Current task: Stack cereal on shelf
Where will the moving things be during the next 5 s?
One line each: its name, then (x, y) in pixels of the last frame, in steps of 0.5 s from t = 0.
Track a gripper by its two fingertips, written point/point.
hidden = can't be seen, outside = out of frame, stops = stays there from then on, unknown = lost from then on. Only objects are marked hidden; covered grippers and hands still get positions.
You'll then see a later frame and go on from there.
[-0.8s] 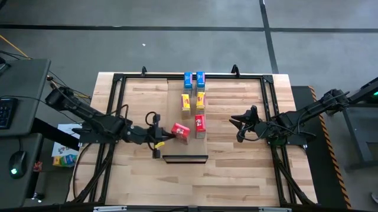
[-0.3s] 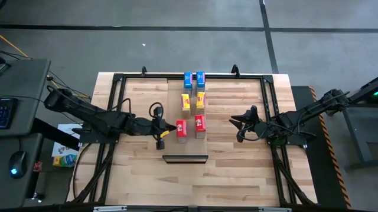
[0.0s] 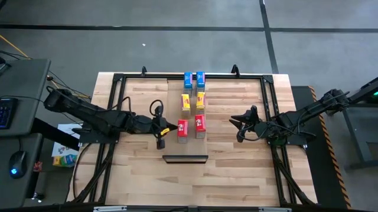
robot's left gripper: (178, 128)/(178, 128) (179, 136)/(179, 136) (181, 131)/(181, 131) (181, 122)/(181, 122) (165, 120)/(165, 120) (152, 125)/(152, 125) (151, 126)/(151, 126) stops
robot's right gripper: (229, 120)/(231, 117) (229, 120)/(231, 117) (229, 120)/(231, 117) (229, 120)/(231, 117) (229, 120)/(231, 117) (229, 120)/(231, 117) (234, 124)/(235, 122) (234, 120)/(234, 120) (234, 121)/(234, 121) (234, 116)/(234, 116) (237, 114)/(237, 114)

